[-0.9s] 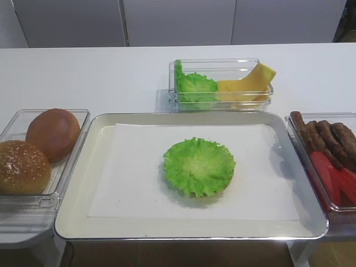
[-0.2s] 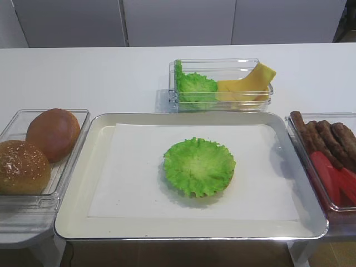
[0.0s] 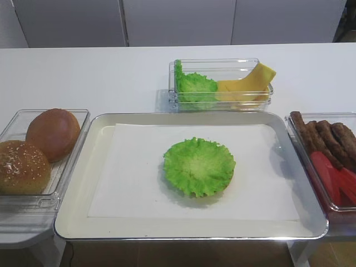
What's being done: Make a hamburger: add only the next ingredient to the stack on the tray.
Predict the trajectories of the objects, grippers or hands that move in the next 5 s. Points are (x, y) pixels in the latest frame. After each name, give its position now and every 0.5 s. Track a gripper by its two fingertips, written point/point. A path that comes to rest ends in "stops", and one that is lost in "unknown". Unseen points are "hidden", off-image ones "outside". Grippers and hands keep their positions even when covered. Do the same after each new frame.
red tomato slice: (326, 178) (326, 178) (326, 178) (326, 178) (326, 178) (326, 178) (326, 178) (333, 153) (333, 111) (269, 120) (227, 141)
robot's right gripper: outside outside outside outside (315, 156)/(343, 158) (314, 167)/(331, 168) (318, 167)/(321, 167) (331, 147)/(334, 147) (343, 81)/(346, 81) (266, 103)/(269, 103) (219, 130)/(222, 128)

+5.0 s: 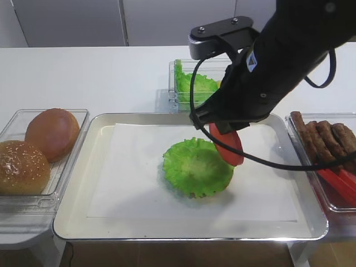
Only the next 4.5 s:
red tomato slice: (226, 141) (228, 139) (224, 145) (216, 154) (204, 165) stops
robot's right gripper: (219, 129)/(222, 128) (221, 127)/(223, 125) (217, 133)/(220, 132) (198, 144)/(217, 138) (213, 147)/(246, 137) (335, 111)/outside outside outside outside outside

